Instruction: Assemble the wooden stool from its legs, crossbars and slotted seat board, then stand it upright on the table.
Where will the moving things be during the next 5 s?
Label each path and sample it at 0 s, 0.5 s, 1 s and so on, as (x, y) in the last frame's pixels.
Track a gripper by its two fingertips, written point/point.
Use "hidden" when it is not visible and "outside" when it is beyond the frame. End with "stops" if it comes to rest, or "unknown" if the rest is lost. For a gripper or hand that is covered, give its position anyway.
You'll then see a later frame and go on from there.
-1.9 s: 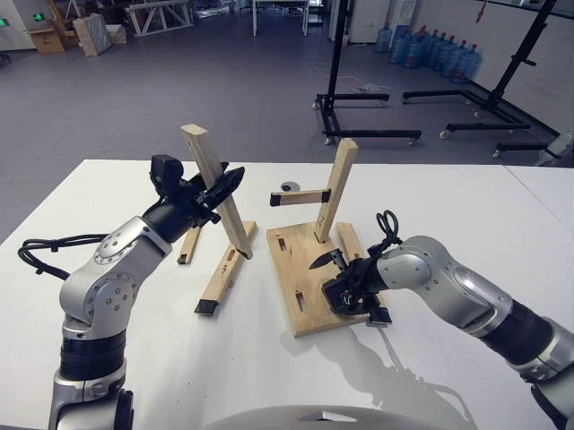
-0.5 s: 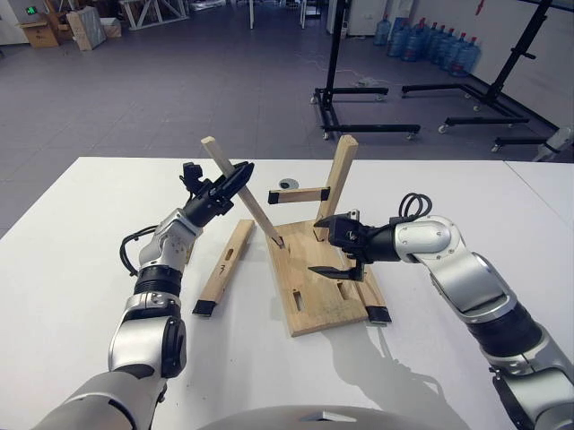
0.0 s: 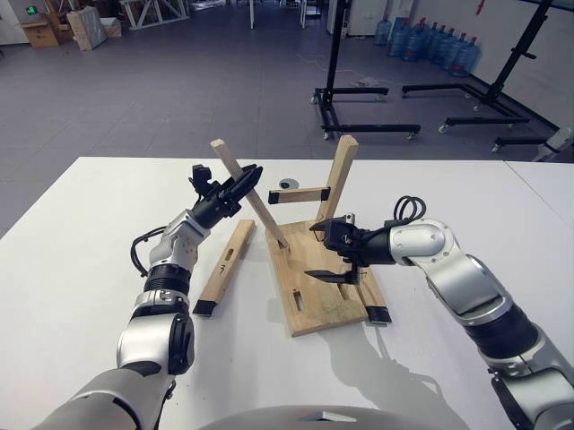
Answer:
left gripper: (263, 168)/(256, 165) (269, 189)/(263, 179) (260, 178)/(254, 169) (266, 184)/(260, 174) (269, 186)/(262, 176) (266, 181)/(260, 171) (266, 181)/(260, 171) (269, 186)/(263, 175) stops
right gripper: (304, 272)/(309, 228) (300, 275)/(304, 231) (297, 277)/(302, 233) (294, 280)/(298, 236) (291, 282)/(296, 238) (290, 284)/(295, 239) (289, 285)/(293, 240) (288, 286)/(292, 242) stops

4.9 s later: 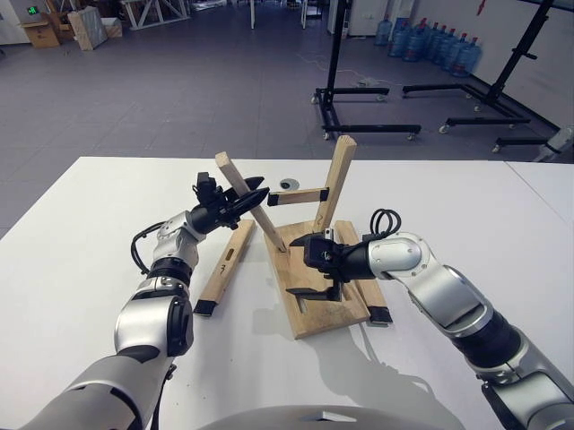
wooden stool leg: (252, 202) (251, 203) (250, 205) (255, 205) (264, 203) (269, 202) (272, 202) (275, 204) stops
wooden stool leg marked 2: (333, 188) (333, 188) (334, 188) (337, 189) (340, 190) (342, 190) stops
wooden crossbar with two black ends: (298, 197) (298, 197) (299, 198) (302, 200) (305, 200) (308, 200) (310, 200) stops
left gripper: (270, 189)/(265, 177) (268, 191)/(263, 180) (268, 194)/(263, 183) (275, 197)/(272, 185) (286, 197)/(285, 185) (292, 198)/(291, 186) (296, 198)/(292, 187) (298, 201)/(293, 189) stops
right gripper: (285, 289)/(289, 245) (284, 290)/(288, 245) (284, 291)/(287, 246) (283, 291)/(286, 246) (283, 291)/(286, 246) (285, 283)/(290, 239) (290, 270)/(297, 226) (294, 261)/(301, 218) (295, 225)/(307, 181) (298, 172)/(316, 125) (299, 166)/(316, 120)

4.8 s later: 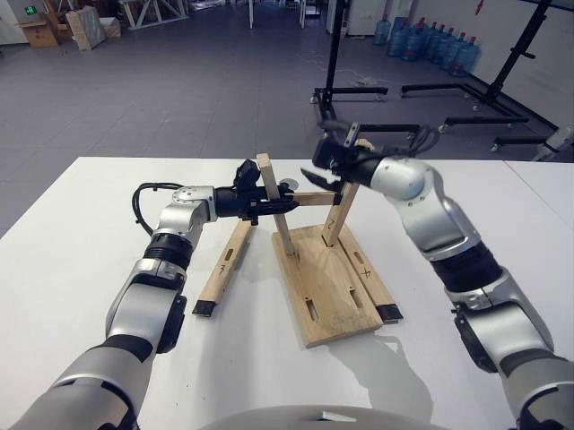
wooden crossbar with one black end: hidden hidden hidden hidden (184, 240) (186, 240) (187, 241) (189, 241) (215, 194) (241, 147) (263, 109)
left gripper: (300, 203)/(294, 191) (300, 204)/(295, 192) (294, 205)/(287, 193) (265, 207)/(249, 193) (235, 209)/(210, 193) (221, 222)/(199, 211) (207, 235)/(189, 229) (194, 248)/(178, 247) (218, 206)/(202, 202) (243, 164)/(227, 156) (263, 130)/(246, 121)
right gripper: (300, 169)/(317, 124) (296, 161)/(314, 115) (291, 156)/(311, 110) (286, 163)/(309, 122) (280, 170)/(308, 134) (305, 119)/(338, 95) (330, 67)/(369, 56) (355, 16)/(399, 16) (323, 27)/(357, 47) (292, 38)/(315, 77) (266, 50)/(280, 98)

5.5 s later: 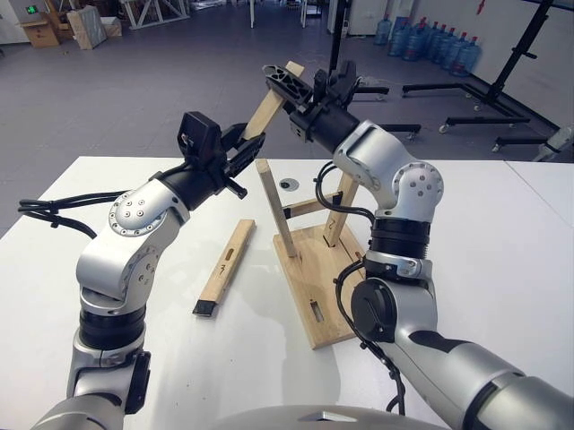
wooden crossbar with one black end: (267, 108) (308, 149) (348, 190) (388, 230) (385, 232) (380, 235) (386, 235) (384, 235) (377, 239) (381, 236) (382, 236)
left gripper: (265, 133)/(248, 124) (215, 135)/(196, 136) (165, 137)/(144, 149) (115, 139)/(92, 162) (124, 143)/(101, 165) (132, 144)/(109, 165) (138, 143)/(115, 163) (142, 143)/(117, 162) (148, 143)/(123, 161) (153, 142)/(127, 159) (153, 140)/(126, 156)
right gripper: (264, 67)/(269, 82) (305, 113)/(312, 125) (346, 160)/(355, 168) (387, 206)/(398, 211) (385, 208)/(396, 213) (378, 212)/(390, 216) (384, 213)/(396, 217) (381, 213)/(395, 216) (367, 220)/(380, 220) (364, 241)/(386, 240) (382, 162)/(408, 162)

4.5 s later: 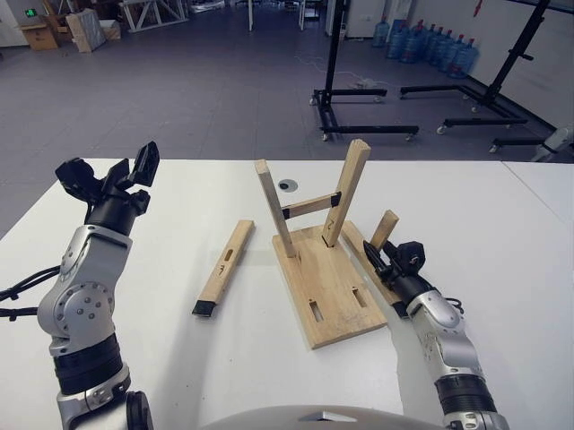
wooden stool leg marked 4: (376, 270) (377, 270) (378, 270) (378, 270) (378, 270) (377, 270) (377, 271) (379, 269) (417, 233) (379, 169) (310, 180)
wooden crossbar with one black end: (381, 236) (382, 236) (382, 236) (383, 236) (382, 237) (381, 237) (381, 237) (384, 237) (439, 199) (438, 127) (368, 144)
left gripper: (153, 142)/(127, 159) (153, 140)/(126, 156) (154, 139)/(126, 155) (157, 143)/(130, 158) (164, 177)/(136, 193) (173, 187)/(146, 203) (178, 187)/(152, 203) (182, 187)/(155, 202) (177, 178)/(155, 189) (228, 157)/(217, 161) (269, 137)/(265, 149)
right gripper: (364, 241)/(386, 240) (382, 162)/(408, 162) (393, 109)/(422, 111) (380, 158)/(404, 162) (434, 199)/(451, 192) (391, 266)/(410, 256) (374, 284)/(395, 273) (375, 286)/(396, 275) (414, 250)/(432, 244) (391, 202)/(406, 196) (328, 226)/(343, 214)

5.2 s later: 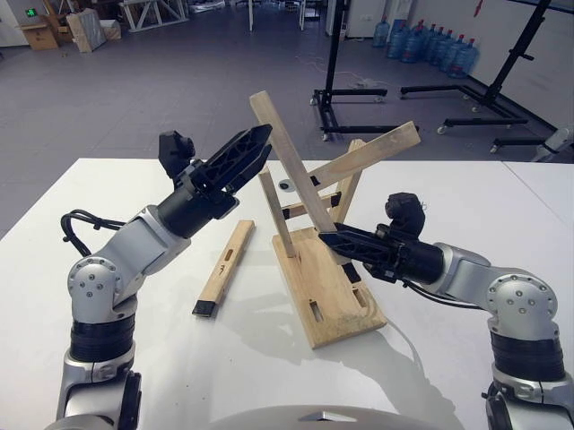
slotted wooden seat board: (327, 284) (327, 284) (327, 284) (327, 284) (327, 284) (325, 284) (313, 283) (306, 283) stops
wooden stool leg marked 4: (305, 186) (295, 189) (281, 197) (277, 201) (272, 202) (265, 203) (260, 204) (258, 228) (275, 237) (275, 242) (275, 245)
wooden crossbar with one black end: (362, 157) (351, 158) (335, 165) (330, 169) (323, 173) (313, 179) (308, 186) (312, 223) (323, 238) (328, 243) (331, 245)
left gripper: (272, 125)/(272, 145) (281, 143)/(276, 166) (286, 138)/(287, 157) (288, 142)/(288, 156) (286, 152)/(282, 160) (283, 162)/(275, 163) (283, 172)/(273, 167) (290, 213)/(282, 196) (308, 233)/(300, 210) (309, 236)/(302, 214) (309, 237)/(303, 216)
right gripper: (318, 235)/(334, 223) (310, 238)/(325, 226) (297, 247)/(312, 233) (293, 250)/(308, 236) (317, 266)/(328, 244) (348, 287)/(354, 254) (355, 304)/(359, 262) (367, 295)/(380, 257) (349, 285)/(365, 249) (338, 274)/(354, 239) (332, 268)/(347, 233)

